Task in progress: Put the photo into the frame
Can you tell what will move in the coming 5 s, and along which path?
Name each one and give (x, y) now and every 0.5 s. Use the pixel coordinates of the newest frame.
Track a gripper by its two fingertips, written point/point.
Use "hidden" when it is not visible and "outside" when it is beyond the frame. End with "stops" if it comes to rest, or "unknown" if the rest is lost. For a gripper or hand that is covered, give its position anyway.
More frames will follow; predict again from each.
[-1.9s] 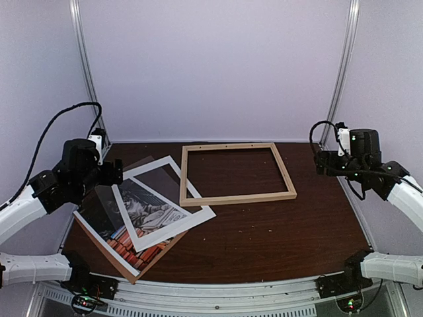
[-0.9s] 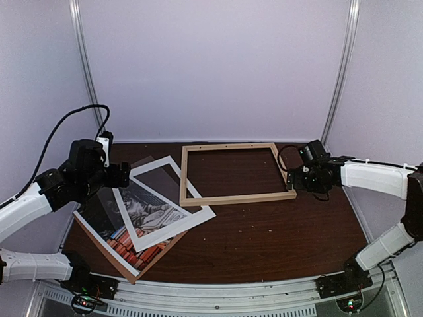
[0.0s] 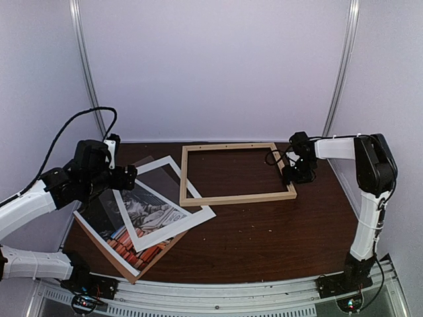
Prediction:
wooden picture frame: (233, 172) (239, 174) (245, 181) (248, 187) (248, 188) (248, 188) (248, 188) (253, 190) (261, 192) stops
robot's left gripper: (110, 168)/(136, 171) (115, 171)/(140, 175) (129, 179)/(152, 187) (137, 179)/(160, 189) (139, 180)/(161, 189) (139, 179)/(162, 188) (137, 177)/(161, 184) (136, 178)/(159, 185) (135, 178)/(159, 186) (138, 180)/(162, 188) (139, 180)/(162, 188)
robot's right gripper: (284, 184)/(298, 182) (292, 185)/(298, 184) (304, 186)/(309, 184) (306, 188)/(310, 186) (305, 186)/(319, 182) (294, 200)/(316, 202) (294, 197)/(313, 203) (305, 195)/(317, 199) (325, 184)/(334, 187) (302, 189)/(320, 197) (300, 197)/(315, 203)

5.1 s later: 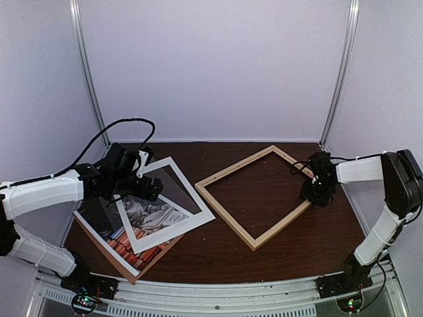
wooden picture frame: (263, 192) (272, 196) (282, 203) (281, 208) (270, 212) stops
robot's left gripper: (139, 179)/(162, 188) (138, 178)/(161, 186) (138, 179)/(161, 188) (137, 180)/(161, 188) (132, 184)/(156, 190) (111, 198)/(134, 195) (97, 206)/(118, 197) (99, 212)/(119, 202) (103, 218)/(121, 207) (109, 217)/(124, 206) (112, 215)/(126, 205)
robot's right gripper: (301, 198)/(315, 202) (318, 197)/(326, 200) (328, 194)/(334, 195) (316, 186)/(321, 186) (295, 182)/(300, 181) (278, 171)/(292, 169) (212, 177)/(226, 173) (180, 190)/(193, 188) (177, 192)/(189, 192) (176, 195)/(188, 195) (181, 198)/(192, 200)

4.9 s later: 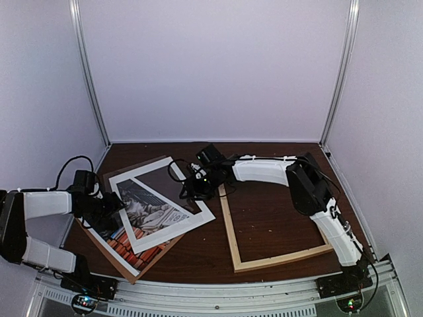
clear plastic sheet: (149, 197) (152, 197) (156, 197) (159, 197) (160, 197) (162, 196) (162, 196) (161, 195) (161, 194) (160, 193) (159, 190)
robot's left gripper: (112, 216)/(125, 205) (118, 211)/(130, 200) (120, 204)/(131, 192) (119, 200)/(130, 186) (120, 195)/(129, 182) (124, 191)/(128, 186) (124, 189)/(126, 186) (125, 191)/(130, 185) (127, 196)/(132, 189) (130, 199)/(132, 196) (131, 195)/(131, 194)
robot's right gripper: (181, 198)/(192, 200) (187, 203)/(197, 206) (188, 204)/(198, 206) (191, 205)/(201, 206) (192, 205)/(202, 206) (192, 206)/(202, 207) (194, 207)/(205, 207) stops

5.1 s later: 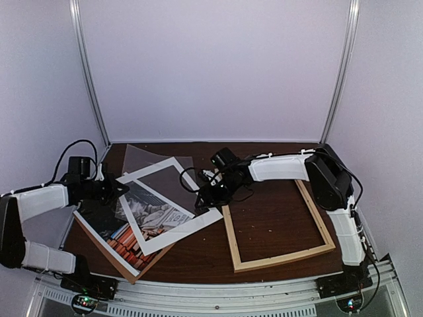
clear plastic sheet: (159, 189) (151, 178) (151, 170) (183, 173) (202, 191) (202, 204) (203, 209) (204, 212) (205, 214) (207, 217) (208, 218)
robot's left gripper: (128, 188)/(128, 188) (119, 166)/(119, 166) (121, 137)/(121, 137) (162, 130)/(162, 130) (173, 187)/(173, 187) (164, 210)/(164, 210) (166, 217)/(166, 217) (166, 221)/(166, 221) (168, 222)/(168, 222) (170, 220)/(172, 219) (171, 222)/(179, 219)
robot's right gripper: (197, 206)/(209, 205) (234, 165)/(248, 167) (301, 184)/(318, 186) (303, 198)/(317, 199) (301, 197)/(313, 199) (301, 202)/(310, 203) (295, 202)/(305, 203) (286, 192)/(302, 193) (250, 209)/(267, 210) (236, 207)/(252, 209) (233, 206)/(248, 206)

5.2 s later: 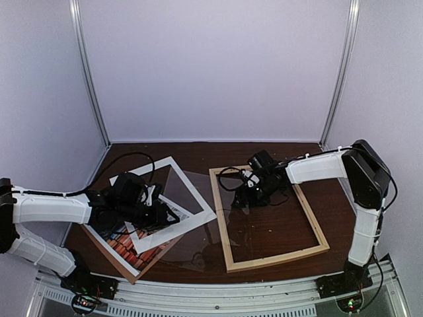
wooden picture frame: (263, 213) (263, 213) (263, 213) (263, 213) (263, 213) (258, 214) (252, 216) stops
clear plastic sheet: (208, 219) (208, 219) (204, 213) (199, 204) (197, 192) (197, 186) (201, 187) (226, 189) (253, 197) (256, 208) (253, 213)
white mat board: (159, 201) (159, 201) (159, 201) (159, 201) (159, 201) (155, 200) (149, 198) stops
robot's left gripper: (170, 223)/(179, 220) (172, 222)/(175, 221) (173, 216)/(173, 216) (172, 206)/(172, 206) (172, 184)/(172, 184) (173, 172)/(173, 172) (177, 170)/(177, 170) (202, 164)/(202, 164) (238, 178)/(238, 178) (226, 218)/(226, 218) (224, 220)/(224, 220)
robot's right gripper: (234, 206)/(248, 205) (234, 205)/(248, 204) (238, 203)/(254, 202) (283, 183)/(301, 184) (298, 200)/(315, 201) (294, 207)/(307, 209) (282, 214)/(297, 216) (300, 194)/(317, 199) (322, 184)/(338, 191) (319, 185)/(335, 192) (289, 195)/(303, 200)

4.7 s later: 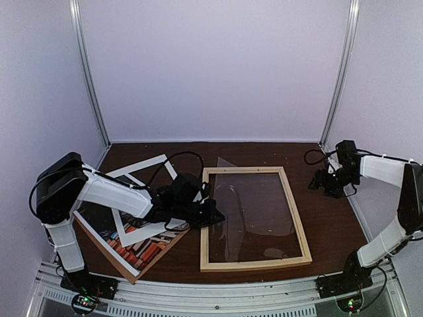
robot's left gripper: (223, 218)/(223, 218) (224, 220)/(226, 219) (222, 223)/(232, 219) (223, 223)/(229, 221) (227, 221)/(227, 221) (229, 215)/(229, 214) (229, 210)/(229, 210) (226, 214)/(226, 214) (227, 214)/(227, 214) (229, 213)/(230, 212) (224, 212)/(233, 208)
robot's right gripper: (308, 187)/(322, 193) (284, 193)/(297, 198) (282, 192)/(295, 196) (282, 192)/(296, 196) (283, 191)/(296, 195) stops

